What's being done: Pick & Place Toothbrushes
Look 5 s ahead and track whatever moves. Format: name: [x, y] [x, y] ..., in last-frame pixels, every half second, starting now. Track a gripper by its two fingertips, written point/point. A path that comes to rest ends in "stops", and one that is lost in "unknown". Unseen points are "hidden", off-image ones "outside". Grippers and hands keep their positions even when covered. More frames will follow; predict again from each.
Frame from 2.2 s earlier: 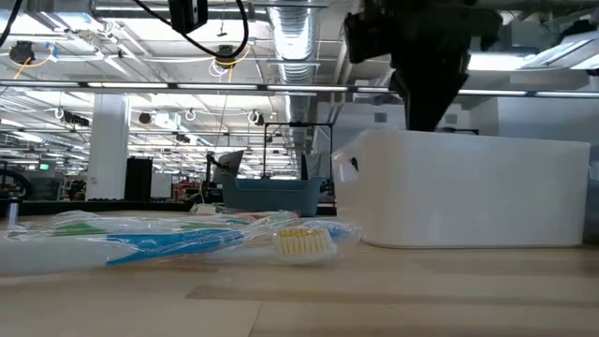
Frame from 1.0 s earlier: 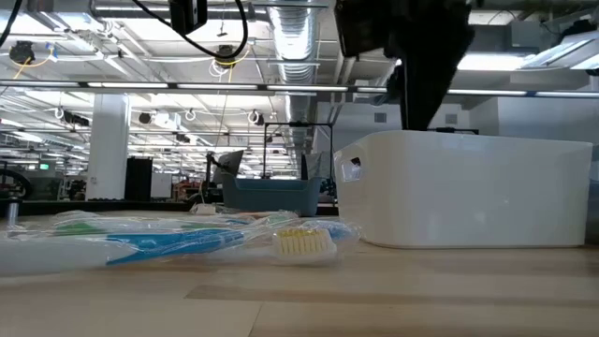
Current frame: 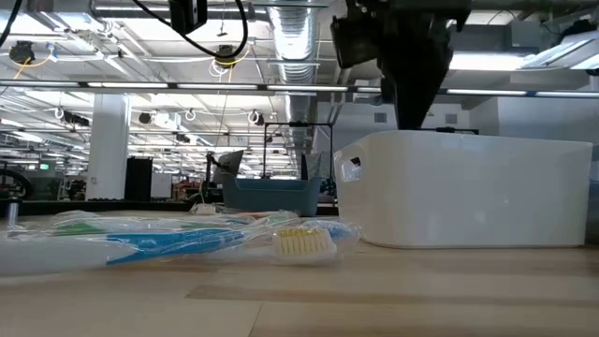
white plastic bin: [464, 189] [464, 189] [464, 189] [464, 189] [470, 189] [477, 189] [482, 189] stops
robot's left gripper: outside outside outside outside outside outside outside outside outside [282, 7]/[282, 7] [218, 94]/[218, 94]
robot's right gripper: [403, 148]/[403, 148] [410, 189]/[410, 189] [389, 124]/[389, 124] [394, 119]/[394, 119] [417, 179]/[417, 179] [447, 188]/[447, 188] [423, 146]/[423, 146] [444, 128]/[444, 128] [407, 126]/[407, 126] [408, 137]/[408, 137] [388, 128]/[388, 128]

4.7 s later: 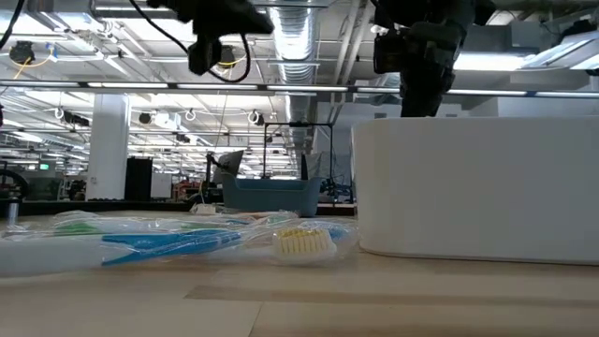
wrapped blue and white toothbrush: [168, 223] [168, 223] [168, 223] [168, 223] [168, 223] [168, 223] [168, 223] [168, 223] [168, 223] [167, 223] [194, 190]
robot's left gripper: [272, 30]/[272, 30] [202, 102]/[202, 102] [176, 138]/[176, 138] [190, 108]/[190, 108] [197, 105]/[197, 105] [224, 94]/[223, 94] [169, 158]/[165, 154] [155, 194]/[141, 194] [151, 210]/[138, 212] [143, 239]/[133, 242] [141, 226]/[140, 227]
robot's right gripper: [399, 133]/[399, 133] [382, 124]/[382, 124] [381, 123]/[381, 123] [383, 121]/[383, 121] [383, 121]/[383, 121] [384, 122]/[384, 122] [381, 120]/[381, 120] [373, 115]/[373, 115] [360, 102]/[360, 102] [358, 95]/[359, 100] [352, 82]/[352, 88]

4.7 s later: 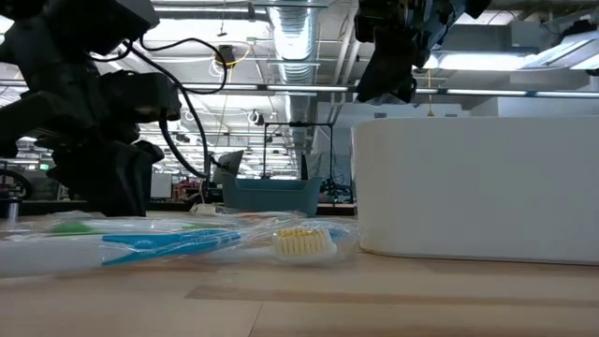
wrapped blue and white toothbrush: [167, 223] [213, 168] [259, 113] [285, 84] [297, 71] [300, 73] [307, 81] [373, 79] [453, 99] [469, 118] [455, 122]
robot's left gripper: [136, 242]/[134, 243] [147, 210]/[147, 211] [243, 123]/[243, 122] [287, 73]/[288, 72] [288, 72]/[289, 71] [288, 72]/[289, 70] [294, 57]/[298, 44] [293, 12]/outside [295, 3]/outside stops
robot's right gripper: [358, 95]/[358, 100] [344, 67]/[344, 74] [337, 35]/[335, 63] [339, 39]/[336, 68] [337, 58]/[335, 79] [335, 66]/[334, 72] [342, 75]/[342, 77] [400, 70]/[399, 73] [497, 51]/[495, 54] [501, 98]/[498, 101] [492, 104]/[484, 109]

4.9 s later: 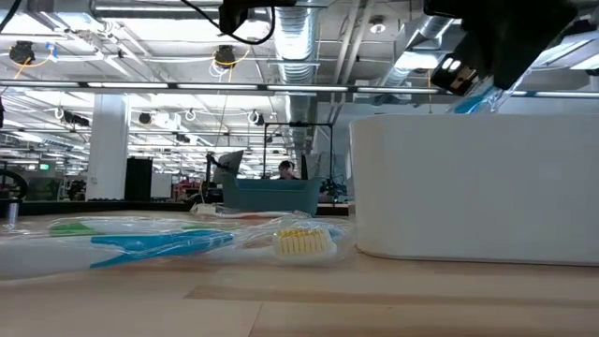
robot's left gripper: [295, 2]/outside [295, 2]/outside [295, 1]/outside [295, 1]/outside [295, 2]/outside [295, 2]/outside [291, 20]/outside [294, 27]/[300, 3] stops
robot's right gripper: [495, 101]/[488, 107] [501, 119]/[493, 125] [515, 150]/[503, 156] [527, 142]/[492, 163] [503, 149]/[485, 162] [526, 157]/[525, 158] [533, 174]/[533, 175] [520, 140]/[520, 140] [557, 171]/[557, 171] [528, 154]/[528, 154] [530, 193]/[530, 193]

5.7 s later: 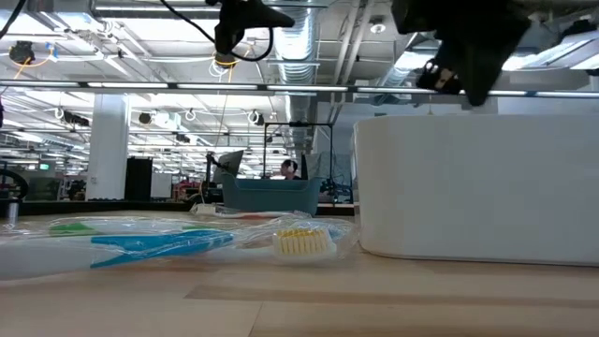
robot's left gripper: [294, 23]/outside [293, 35]/[300, 14] [275, 78]/[283, 62] [275, 73]/[280, 56] [275, 76]/[280, 60] [275, 78]/[280, 62] [275, 78]/[280, 62] [275, 77]/[280, 61] [276, 76]/[280, 61] [277, 75]/[280, 61] [283, 68]/[281, 59]
robot's right gripper: [472, 115]/[472, 115] [419, 92]/[419, 92] [404, 112]/[408, 116] [437, 168]/[453, 174] [457, 201]/[470, 205] [472, 223]/[487, 226] [476, 229]/[488, 231] [487, 232]/[490, 232] [489, 226]/[489, 226] [413, 165]/[413, 165] [378, 126]/[378, 126]

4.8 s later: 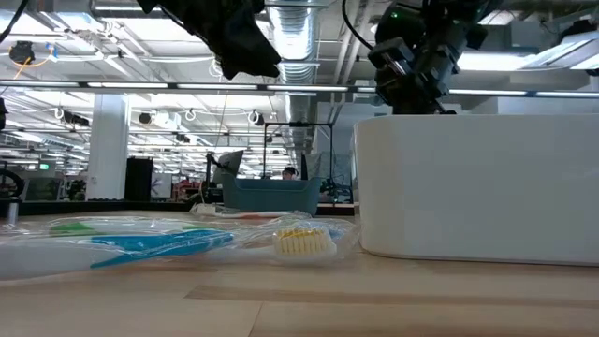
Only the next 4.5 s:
wrapped grey and white toothbrush: hidden hidden [329, 61] [328, 59] [324, 59] [316, 59] [308, 62] [293, 71] [263, 101] [281, 133]
robot's left gripper: [278, 74]/[279, 62] [298, 39]/[294, 34] [318, 63]/[315, 81] [317, 64]/[317, 80] [318, 68]/[317, 82] [319, 68]/[319, 79] [315, 70]/[315, 71] [300, 69]/[300, 70] [262, 112]/[262, 112] [282, 144]/[282, 144]
robot's right gripper: [391, 140]/[391, 141] [355, 94]/[355, 94] [331, 64]/[331, 64] [329, 61]/[329, 61] [329, 59]/[329, 59] [324, 52]/[324, 52] [317, 40]/[317, 43] [315, 34]/[318, 54] [324, 27]/[325, 53] [343, 41]/[343, 62]

